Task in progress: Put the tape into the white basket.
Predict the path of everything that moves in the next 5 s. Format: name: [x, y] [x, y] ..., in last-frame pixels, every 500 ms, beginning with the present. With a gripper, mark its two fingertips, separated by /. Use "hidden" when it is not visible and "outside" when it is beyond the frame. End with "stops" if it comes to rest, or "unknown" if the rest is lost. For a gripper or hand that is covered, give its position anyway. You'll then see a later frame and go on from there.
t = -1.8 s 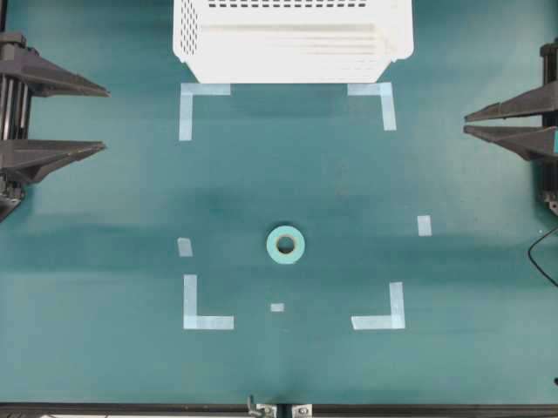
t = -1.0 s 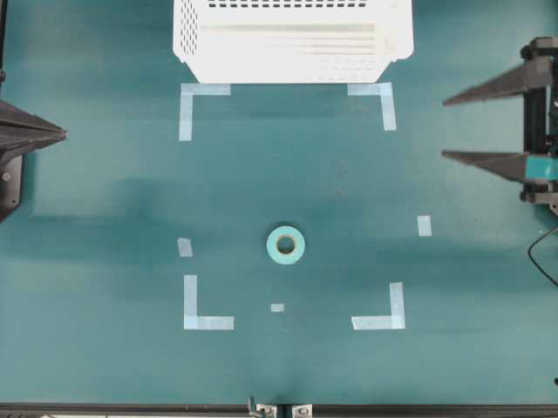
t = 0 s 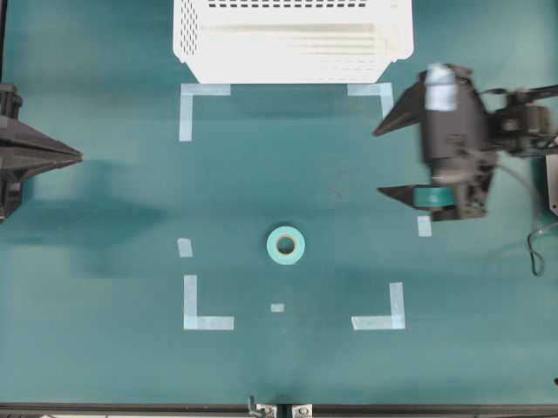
right gripper: [373, 134]/[378, 189] [342, 155]/[345, 209] [314, 175]/[317, 228] [303, 193]/[306, 244] [292, 210]/[294, 260] [283, 221]/[286, 270] [282, 224]/[283, 272] [283, 225]/[284, 272] [283, 225]/[284, 270] [283, 225]/[283, 268] [282, 227]/[282, 266]

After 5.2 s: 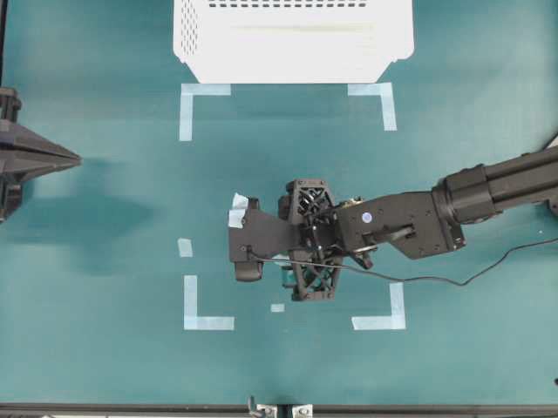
teal tape roll: [285, 246] [294, 243] [307, 236] [312, 186] [321, 78] hidden hidden hidden hidden [324, 31] [324, 37]
right gripper: [282, 228]/[282, 265] [292, 224]/[292, 262] [304, 216]/[305, 256] [310, 165]/[310, 207] [323, 57]/[315, 97] outside outside outside outside outside outside

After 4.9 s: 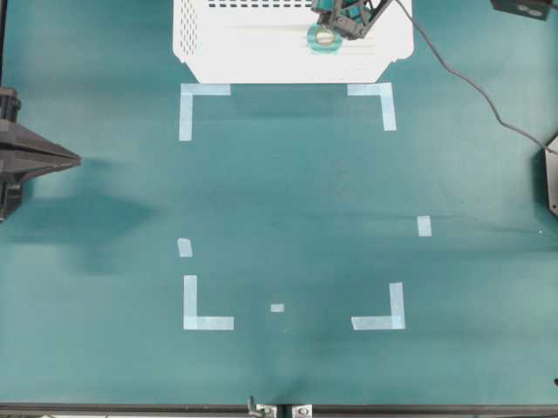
right gripper: outside [303, 14]/[294, 75] [294, 72]/[291, 134] [305, 85]/[304, 150] [367, 81]/[363, 145] [410, 91]/[407, 151] [445, 104]/[444, 160] [480, 117]/[481, 168] [484, 127]/[485, 174] [481, 136]/[482, 179] [480, 141]/[481, 184]

